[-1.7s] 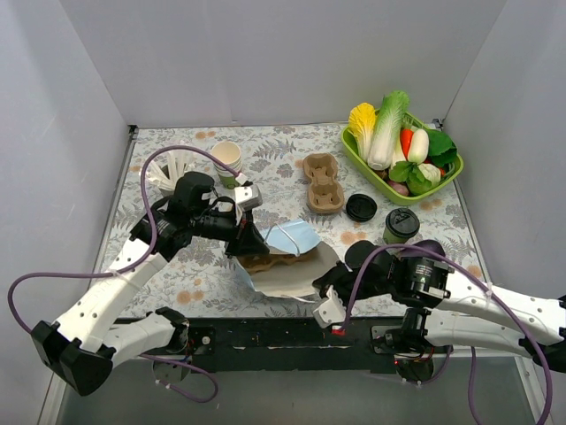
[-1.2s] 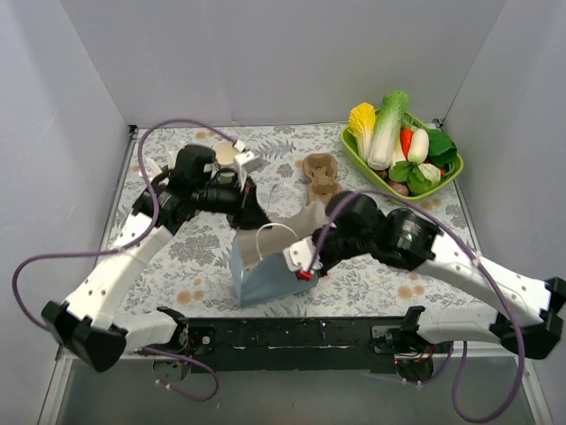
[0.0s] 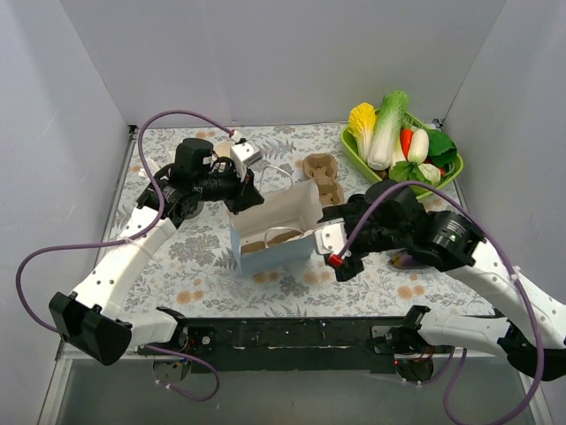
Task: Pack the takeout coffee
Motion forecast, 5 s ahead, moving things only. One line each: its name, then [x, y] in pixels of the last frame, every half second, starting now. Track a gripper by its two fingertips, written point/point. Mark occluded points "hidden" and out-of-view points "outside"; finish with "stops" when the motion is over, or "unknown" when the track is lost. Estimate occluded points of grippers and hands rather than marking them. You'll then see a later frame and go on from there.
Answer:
light blue paper bag: [275, 231] [273, 239] [273, 253] [278, 253] [282, 234] [279, 215] [278, 224] [276, 235] [271, 202] [266, 172] [268, 220]
brown cardboard cup carrier: [271, 244] [271, 245] [274, 250] hidden hidden [278, 221] hidden hidden hidden hidden [266, 236]
robot's left gripper: [264, 199]/[265, 200] [267, 206]/[268, 208] [269, 244]/[269, 246] [267, 264]/[268, 266] [276, 226]/[277, 227] [274, 209]/[275, 209] [273, 195]/[274, 196] [269, 161]/[270, 162] [257, 177]/[258, 178] [266, 123]/[268, 124] [256, 187]/[258, 188]
robot's right gripper: [324, 262]/[317, 224] [340, 240]/[345, 203] [355, 225]/[367, 190] [347, 244]/[353, 208] [334, 252]/[329, 217] [328, 261]/[319, 227] [308, 226]/[308, 226] [282, 170]/[282, 170] [306, 208]/[306, 208] [284, 163]/[284, 163] [299, 228]/[299, 225]

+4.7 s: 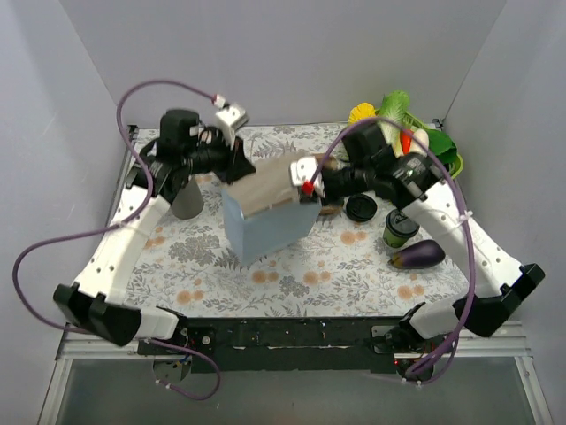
light blue paper bag: [270, 210] [267, 227] [264, 214] [275, 235] [280, 251] [273, 250] [268, 250] stops
brown cardboard cup carrier: hidden [266, 236] [256, 207] hidden hidden hidden [263, 262] [264, 263] hidden hidden hidden
green coffee cup with black lid: [400, 228] [400, 228] [400, 228] hidden [400, 228] [400, 228] [400, 228] [400, 228] [402, 228] [404, 228] [402, 211]
robot's left gripper: [256, 167]/[257, 168] [255, 186]/[257, 187] [255, 192]/[256, 194] [265, 225]/[266, 227] [266, 217]/[267, 218] [265, 219]/[266, 221] [262, 216]/[263, 218] stops
robot's right gripper: [298, 200]/[298, 200] [306, 244]/[300, 219] [334, 222]/[344, 184] [338, 222]/[350, 188] [375, 206]/[394, 184] [390, 218]/[413, 201] [389, 226]/[412, 210] [392, 227]/[415, 213] [391, 227]/[413, 211] [395, 227]/[415, 208] [399, 226]/[414, 211]

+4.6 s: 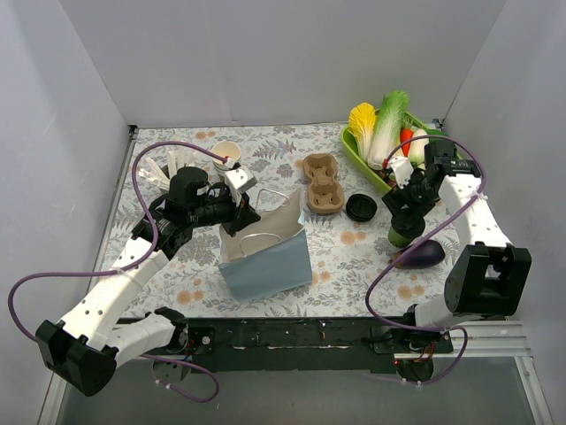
light blue paper bag: [266, 250] [266, 250] [268, 247] [272, 233] [266, 230] [266, 230] [266, 231] [266, 251] [269, 250] [272, 249] [274, 249]
brown cardboard cup carrier: hidden hidden hidden [271, 239] [266, 232] [266, 232] [262, 235] [261, 246] [263, 248] [266, 250] [268, 250]
green coffee cup with black lid: [404, 228] [401, 206] [383, 184] [314, 172] [298, 191] [306, 196] [279, 215] [281, 235] stops
robot's left gripper: [260, 216]/[261, 217] [259, 215]/[261, 217] [260, 214]/[261, 216] [260, 198]/[261, 199] [258, 193]/[259, 194] [258, 193]/[259, 194] [259, 197]/[260, 199] [254, 193]/[266, 210] [237, 170]/[257, 187] [251, 208]/[268, 214] [258, 214]/[272, 220]
robot's right gripper: [397, 226]/[416, 208] [398, 226]/[414, 211] [388, 175]/[405, 155] [327, 181]/[332, 150] [313, 195]/[314, 161] [324, 210]/[323, 171] [290, 226]/[282, 194] [302, 251]/[292, 221] [308, 245]/[300, 215] [308, 253]/[296, 224] [299, 254]/[283, 229]

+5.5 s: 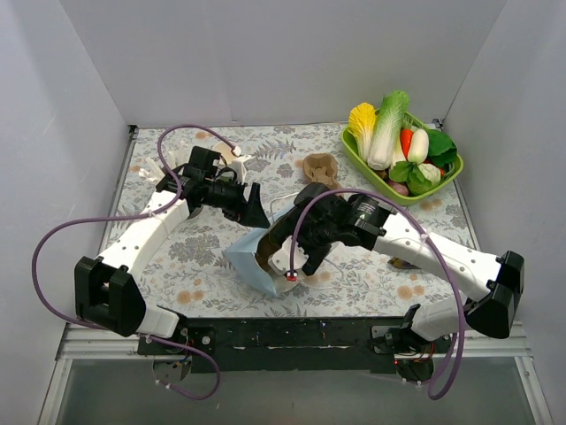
light blue paper bag: [274, 250] [276, 249] [275, 245] [273, 241] [271, 236] [270, 230] stops
robot's left gripper: [257, 219]/[270, 225] [256, 222]/[269, 227] [235, 194]/[252, 203] [229, 211]/[244, 224] [230, 216]/[246, 227] [230, 214]/[247, 222] [230, 212]/[247, 220] [229, 205]/[246, 215] [230, 204]/[246, 214] stops
robot's right gripper: [302, 249]/[283, 227] [302, 243]/[284, 222] [295, 247]/[278, 226] [297, 242]/[280, 220] [294, 237]/[278, 216] [292, 229]/[277, 209] [291, 227]/[276, 207] [292, 228]/[276, 205] [296, 234]/[280, 207] [295, 235]/[279, 208] [292, 235]/[276, 209]

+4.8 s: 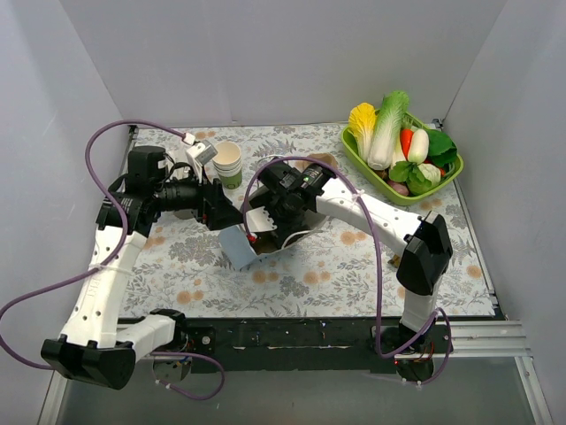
white wrapped straw: hidden hidden hidden hidden [165, 180] [165, 180] [165, 180] [165, 180] [166, 180] [164, 177] [153, 143]
robot's left gripper: [233, 204]/[247, 218] [237, 199]/[252, 204] [238, 198]/[254, 202] [237, 183]/[254, 190] [182, 144]/[211, 151] [161, 142]/[181, 143] [125, 143]/[144, 142] [141, 157]/[155, 156] [145, 161]/[155, 160] [149, 157]/[150, 157] [134, 131]/[136, 131]
robot's right gripper: [292, 235]/[276, 208] [294, 240]/[276, 215] [289, 237]/[271, 211] [276, 223]/[261, 194] [274, 172]/[274, 141] [288, 118]/[314, 81] [296, 140]/[320, 105] [296, 147]/[320, 112] [295, 147]/[317, 113] [294, 148]/[316, 114] [292, 149]/[312, 115]

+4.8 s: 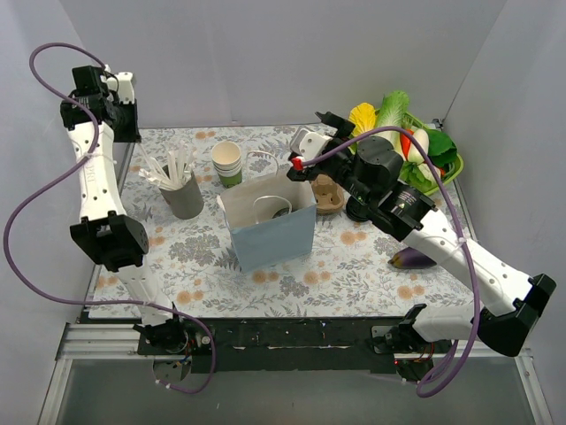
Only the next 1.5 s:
white wrapped straw: [155, 167] [149, 97] [211, 114] [226, 186]
robot's left gripper: [139, 140]/[140, 140] [123, 80]/[125, 81] [168, 83]/[170, 85] [197, 155]/[198, 156]
robot's right gripper: [294, 148]/[316, 114] [291, 134]/[313, 100] [329, 97]/[361, 73] [328, 104]/[359, 81]

